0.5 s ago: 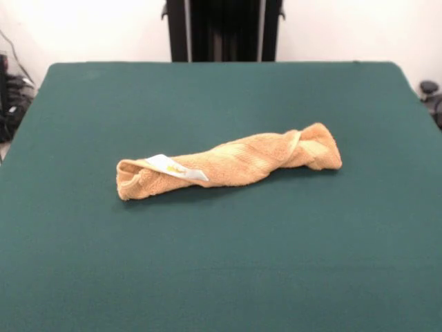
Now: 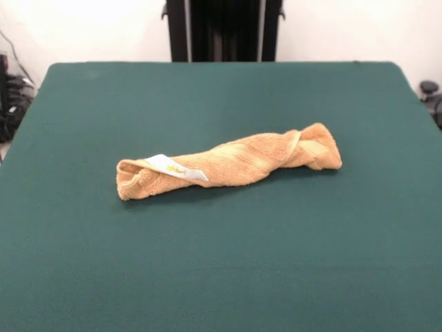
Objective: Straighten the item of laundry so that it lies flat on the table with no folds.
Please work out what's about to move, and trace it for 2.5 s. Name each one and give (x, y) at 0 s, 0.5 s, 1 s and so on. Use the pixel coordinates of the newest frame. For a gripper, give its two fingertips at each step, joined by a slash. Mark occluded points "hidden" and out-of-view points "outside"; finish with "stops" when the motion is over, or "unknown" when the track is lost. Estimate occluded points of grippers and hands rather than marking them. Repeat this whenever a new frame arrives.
gripper: outside (233, 2)/(206, 3) (238, 44)/(213, 48) (266, 75)/(242, 81) (299, 82)/(276, 87) (305, 82)/(279, 85)

